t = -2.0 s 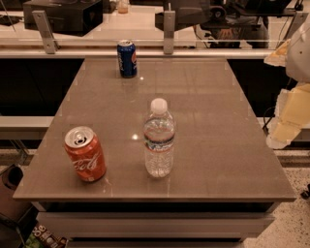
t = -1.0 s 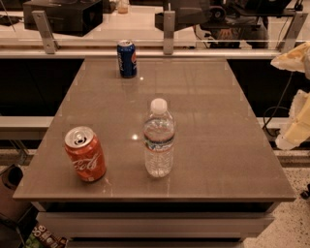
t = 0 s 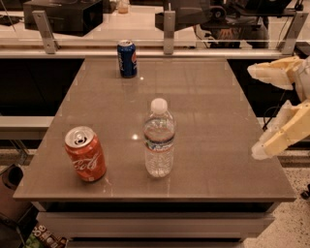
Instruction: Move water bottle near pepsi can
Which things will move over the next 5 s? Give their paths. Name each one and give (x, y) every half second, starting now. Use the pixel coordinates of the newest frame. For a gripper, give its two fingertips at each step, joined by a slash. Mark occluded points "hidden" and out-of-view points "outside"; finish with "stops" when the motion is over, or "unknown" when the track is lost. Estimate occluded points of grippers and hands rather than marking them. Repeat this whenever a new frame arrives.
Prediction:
clear plastic water bottle: (159, 139) (159, 139) (159, 139) (159, 139) (159, 139) (159, 139) (159, 139) (159, 139) (158, 138) (158, 133) (164, 117)
robot gripper: (249, 70)/(255, 153) (225, 73)/(223, 154) (202, 77)/(193, 152) (192, 83)/(180, 156) (184, 90)/(168, 160) (179, 94)/(159, 165) (168, 103)/(147, 157) (157, 113)/(144, 143) (156, 114)/(144, 139) (156, 109)/(144, 134) (162, 93)/(150, 118)

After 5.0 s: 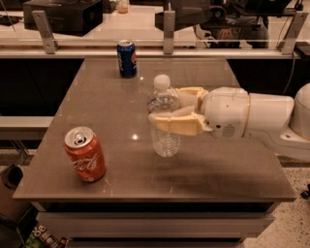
clear plastic water bottle: (164, 117) (176, 92) (184, 67) (183, 47) (174, 36) (163, 39) (154, 46) (150, 52) (146, 57) (144, 59) (143, 59)
robot gripper: (162, 93)/(150, 118) (175, 70)/(161, 90) (183, 47)/(169, 63) (182, 29)/(169, 42) (172, 18)/(161, 29) (161, 22)/(151, 31) (152, 31)/(142, 40) (148, 37)/(139, 46) (145, 43)/(135, 51) (142, 45)/(132, 53) (141, 46)/(131, 53)

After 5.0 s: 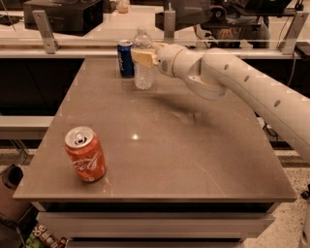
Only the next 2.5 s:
robot gripper: (141, 46)/(131, 53) (140, 45)/(130, 53) (140, 44)/(130, 52) (140, 43)/(130, 52) (149, 39)/(124, 57) (156, 36)/(118, 63)

